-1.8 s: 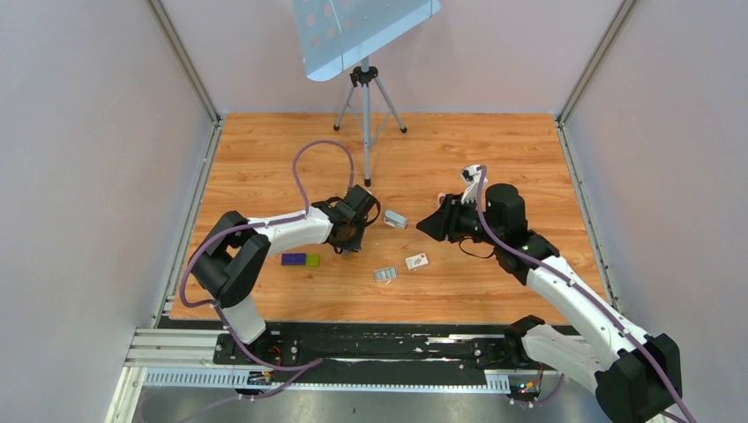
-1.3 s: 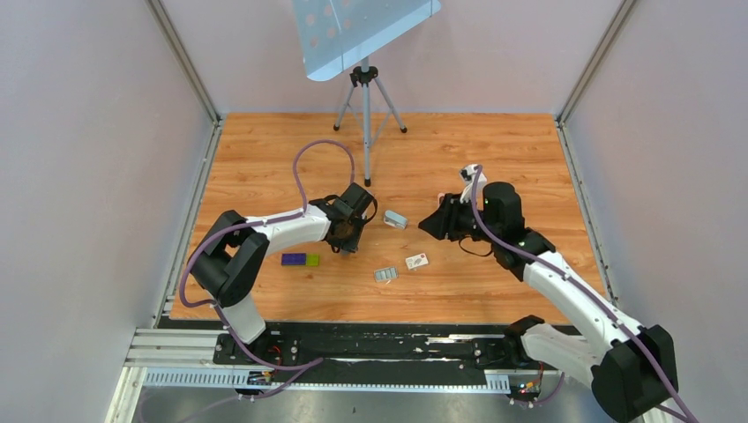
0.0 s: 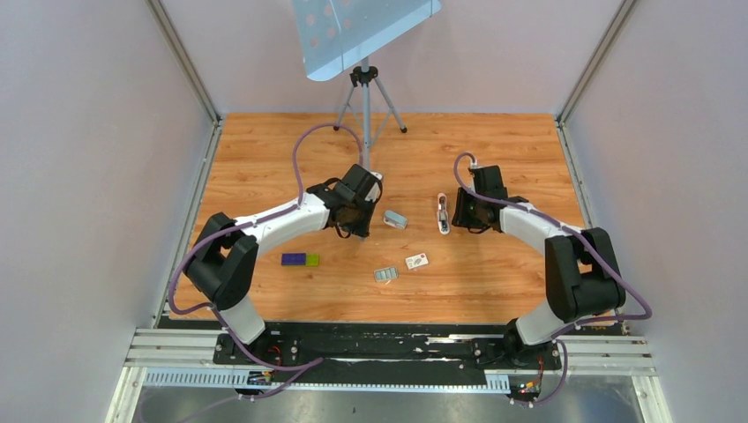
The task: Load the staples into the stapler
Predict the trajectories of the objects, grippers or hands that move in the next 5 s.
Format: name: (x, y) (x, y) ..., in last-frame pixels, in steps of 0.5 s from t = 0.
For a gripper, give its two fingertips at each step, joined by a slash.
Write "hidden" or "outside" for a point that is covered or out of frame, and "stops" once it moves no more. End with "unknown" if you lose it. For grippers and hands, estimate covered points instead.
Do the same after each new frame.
robot's left gripper: (364, 232)/(367, 233) (377, 225)/(380, 226) (394, 215)/(397, 216) (420, 210)/(423, 211) (441, 211)/(444, 213) (443, 211)/(446, 213) (441, 210)/(444, 212) (440, 212)/(443, 214) stops
robot's right gripper: (453, 222)/(462, 223) (448, 227)/(456, 228) (434, 230)/(442, 231) (452, 219)/(482, 227) (474, 226)/(502, 241) (477, 223)/(505, 239) stops

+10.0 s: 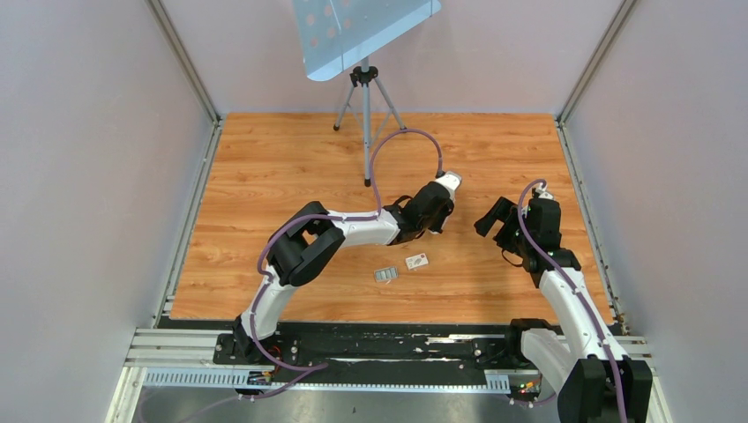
robot's left gripper: (442, 215)/(444, 216) (441, 215)/(443, 216) (439, 216)/(441, 218) (442, 215)/(445, 216) (443, 216)/(445, 217) (442, 217)/(444, 218) (441, 217)/(443, 219) (440, 217)/(443, 219) (439, 215)/(447, 220) (422, 205)/(431, 209) (425, 220)/(430, 222)
robot's right gripper: (477, 223)/(504, 238) (477, 224)/(504, 239) (476, 223)/(503, 237) (476, 223)/(503, 237) (477, 222)/(504, 237) (477, 222)/(504, 237) (477, 222)/(504, 236) (477, 222)/(504, 236) (476, 222)/(503, 236) (473, 220)/(476, 221) (453, 207)/(453, 208)

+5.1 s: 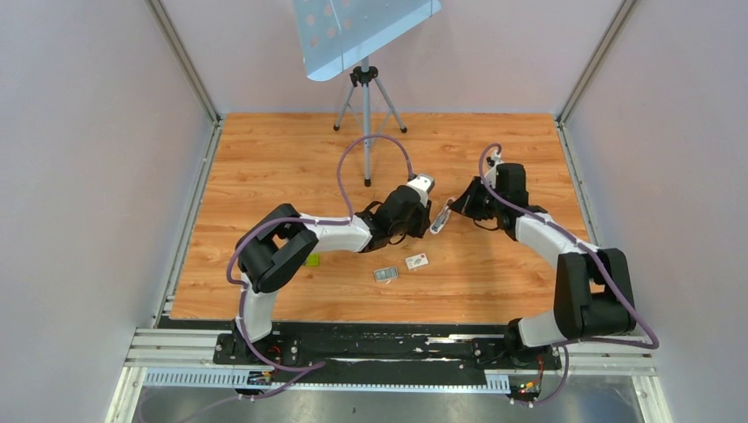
robot's right gripper: (450, 206)/(450, 207) (442, 213)/(442, 213) (442, 217)/(442, 217) (441, 218)/(442, 218) (446, 186)/(459, 189) (444, 195)/(453, 199) (443, 202)/(448, 204) (445, 214)/(450, 216) (444, 217)/(450, 219) (440, 218)/(447, 220) (439, 219)/(443, 221)

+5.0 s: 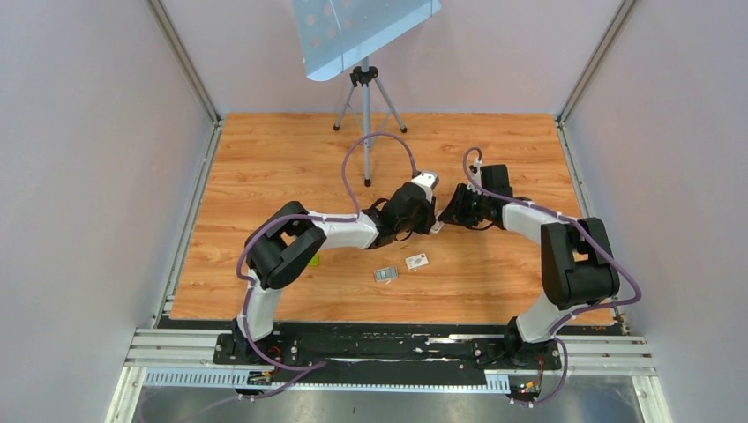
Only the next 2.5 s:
robot's left gripper: (431, 219)/(435, 220) (431, 218)/(436, 220) (402, 173)/(434, 184) (341, 193)/(376, 204) (309, 213)/(342, 222) (311, 214)/(344, 223)
robot's right gripper: (439, 219)/(444, 221) (440, 218)/(445, 220) (445, 191)/(475, 194) (462, 217)/(493, 215) (469, 230)/(501, 228) (472, 228)/(505, 228)

